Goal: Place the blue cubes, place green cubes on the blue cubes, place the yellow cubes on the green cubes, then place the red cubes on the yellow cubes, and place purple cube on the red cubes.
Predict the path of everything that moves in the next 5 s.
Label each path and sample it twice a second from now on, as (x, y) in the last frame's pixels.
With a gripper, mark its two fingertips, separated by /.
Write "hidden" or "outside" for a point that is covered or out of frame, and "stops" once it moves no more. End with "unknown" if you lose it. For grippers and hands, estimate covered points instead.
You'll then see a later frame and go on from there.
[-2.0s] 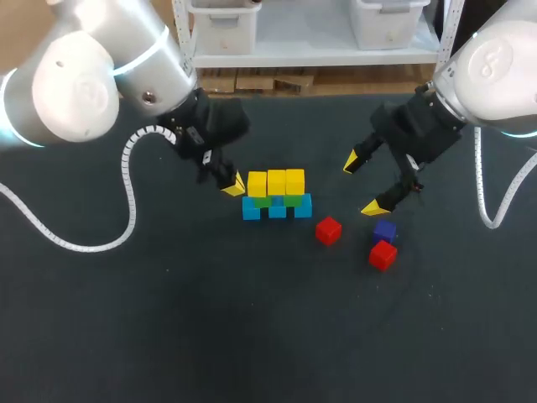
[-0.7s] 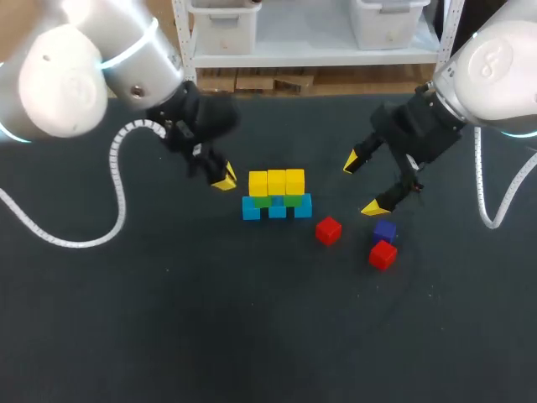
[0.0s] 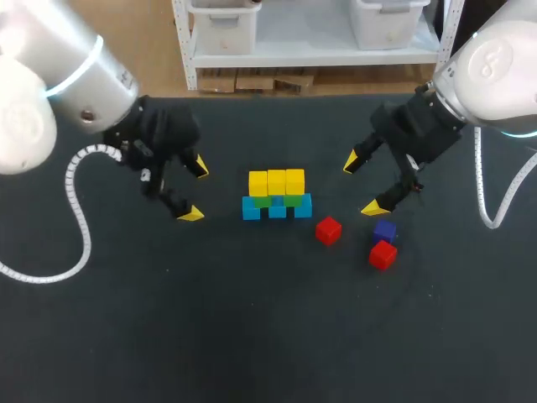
red cube: (328, 231) (328, 231) (328, 231) (328, 231) (328, 231) (328, 234) (323, 232) (305, 237) (282, 260) (260, 271) (256, 277)
robot's left gripper: (202, 175)/(198, 215) (173, 175)/(170, 217) stops
robot's right gripper: (365, 211)/(349, 172) (365, 211)/(349, 172) (362, 217)/(344, 177) (360, 231)/(331, 193) (350, 235)/(323, 204) (344, 239)/(324, 217) (332, 234)/(322, 222) (310, 240)/(301, 226) (287, 263)/(279, 249) (262, 276)/(254, 261) (258, 283)/(247, 264)

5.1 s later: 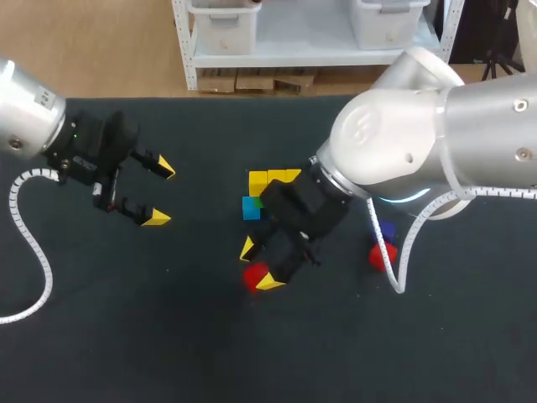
red cube: (383, 255) (383, 255) (383, 255) (383, 255) (385, 257) (387, 258) (388, 259) (388, 259) (389, 260) (389, 260) (379, 239)
robot's right gripper: (259, 286)/(245, 260) (286, 270)/(264, 229) (362, 258)/(331, 218) (411, 274)/(372, 239) (415, 268)/(387, 241) (408, 271)/(384, 244) (404, 273)/(382, 244) (395, 273)/(379, 245) (405, 273)/(388, 242) (397, 267)/(387, 248) (387, 245)/(382, 232)

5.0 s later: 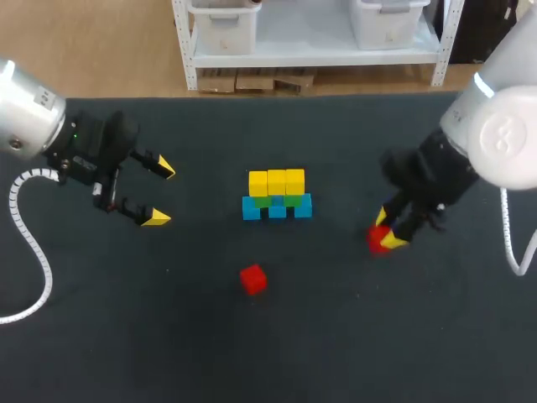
red cube: (379, 239) (346, 188) (322, 167) (304, 166) (286, 165) (286, 168) stops
robot's right gripper: (387, 245)/(382, 232) (356, 186)/(354, 172) (311, 165)/(311, 152) (288, 162)/(288, 150) (290, 170)/(290, 157) (290, 173)/(290, 161) (291, 172)/(291, 160) (290, 172)/(290, 159) (291, 174)/(292, 150) (318, 152)/(322, 116) (370, 162)/(363, 121)

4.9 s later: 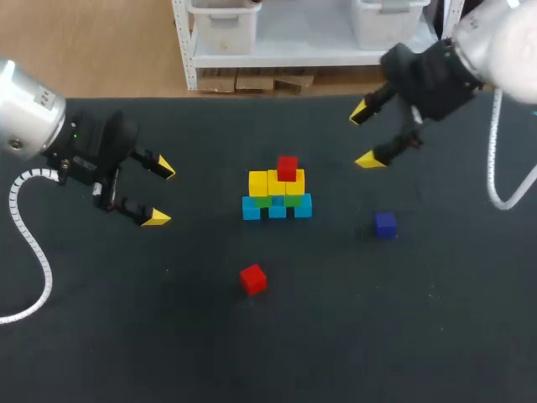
red cube: (253, 280) (253, 280) (253, 280) (253, 280) (253, 280) (253, 280) (253, 280) (254, 280) (246, 255) (233, 212) (230, 181)
robot's left gripper: (170, 175)/(166, 218) (170, 175)/(166, 218) (171, 176)/(166, 219) (218, 214)/(193, 260) (250, 248)/(213, 288) (274, 255)/(233, 289) (274, 259)/(231, 288) (263, 267)/(244, 280) (257, 259)/(244, 270) (235, 207)/(227, 221) (222, 163)/(218, 179)
robot's right gripper: (361, 162)/(355, 122) (394, 164)/(384, 126) (399, 162)/(387, 125) stops

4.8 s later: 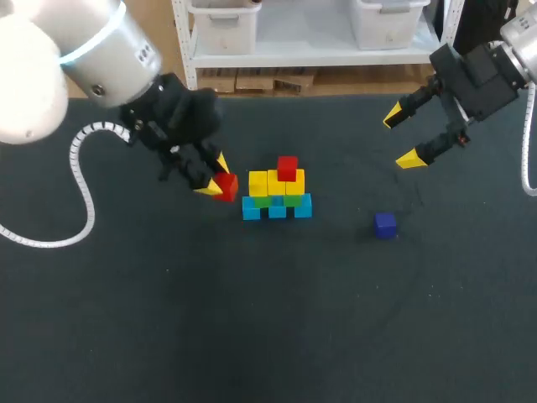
red cube: (225, 186) (238, 174) (245, 171) (251, 167) (258, 165) (262, 165) (265, 165) stops
robot's left gripper: (223, 174)/(218, 189) (236, 162)/(233, 178) (246, 155)/(243, 170) (250, 154)/(247, 168) (255, 155)/(252, 168) (259, 155)/(257, 168) (262, 155)/(260, 168) stops

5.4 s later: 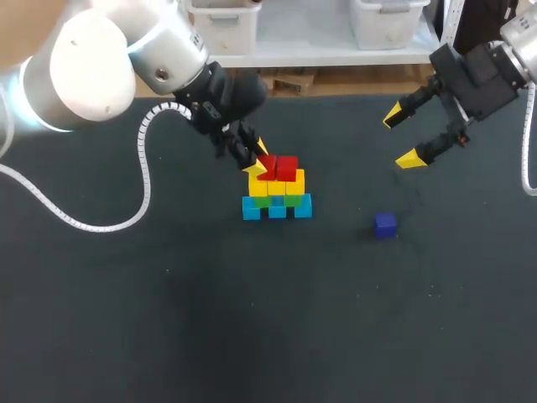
robot's left gripper: (263, 158)/(262, 170) (263, 154)/(260, 175) (265, 157)/(263, 170) (265, 158)/(263, 170) (266, 152)/(262, 177) (251, 151)/(249, 167) (247, 167)/(247, 167) (252, 169)/(252, 169) (246, 171)/(246, 171) (215, 174)/(215, 175) (182, 166)/(180, 196)

